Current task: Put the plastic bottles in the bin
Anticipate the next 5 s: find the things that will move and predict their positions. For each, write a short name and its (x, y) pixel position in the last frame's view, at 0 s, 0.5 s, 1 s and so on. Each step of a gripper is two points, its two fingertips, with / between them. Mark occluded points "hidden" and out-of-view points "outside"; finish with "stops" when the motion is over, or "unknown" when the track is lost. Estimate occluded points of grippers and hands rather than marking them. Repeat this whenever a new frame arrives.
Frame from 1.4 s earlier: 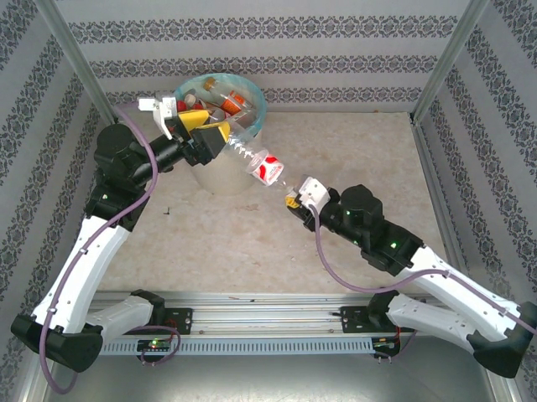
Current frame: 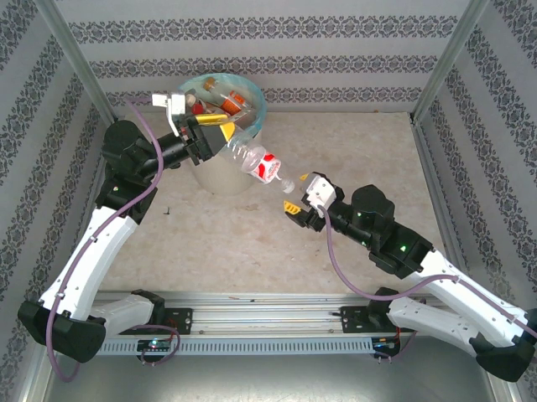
clear bottle with red and white label: (254, 158) (213, 100) (217, 93) (231, 99) (238, 105) (239, 107) (239, 107) (237, 107) stops
white bin with blue liner: (219, 135) (219, 135) (219, 135) (218, 135) (218, 135) (217, 134) (217, 134) (214, 134) (209, 136) stops
robot's left gripper: (227, 118)/(233, 125) (174, 66)/(190, 69) (183, 69)/(196, 66) (205, 59)/(222, 61) (229, 82)/(244, 86) (229, 85)/(244, 89) (227, 88)/(241, 92) (227, 89)/(241, 92) (211, 87)/(235, 91) (204, 79)/(220, 81) (235, 79)/(236, 79)
robot's right gripper: (285, 201)/(299, 181) (283, 192)/(302, 168) (278, 191)/(296, 167) (274, 193)/(291, 170) (273, 194)/(290, 171) (270, 195)/(287, 173) (271, 194)/(287, 173) (270, 193)/(287, 171) stops

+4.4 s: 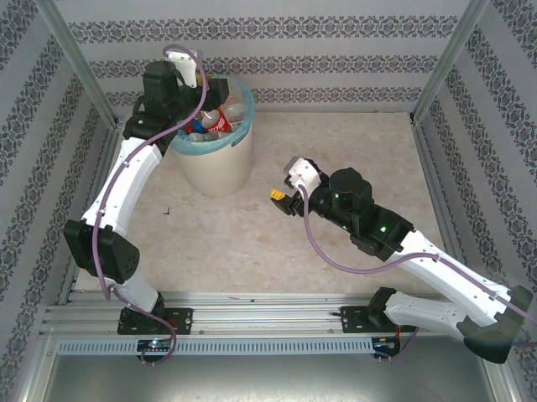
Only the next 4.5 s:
robot's left gripper: (201, 79)/(223, 82) (234, 72)/(237, 72) (231, 88)/(231, 89) (232, 93)/(232, 93) (232, 94)/(233, 94) (233, 96)/(233, 96) (226, 94)/(241, 97) (152, 131)/(178, 129) (150, 206)/(173, 203) (150, 193)/(180, 190)
robot's right gripper: (272, 189)/(290, 168) (272, 189)/(290, 169) (272, 191)/(289, 171) (271, 192)/(288, 172) (270, 193)/(287, 173) (269, 193)/(285, 173) (267, 192)/(283, 172) (295, 158)/(322, 145) (364, 196)/(393, 201) (351, 186)/(380, 189)

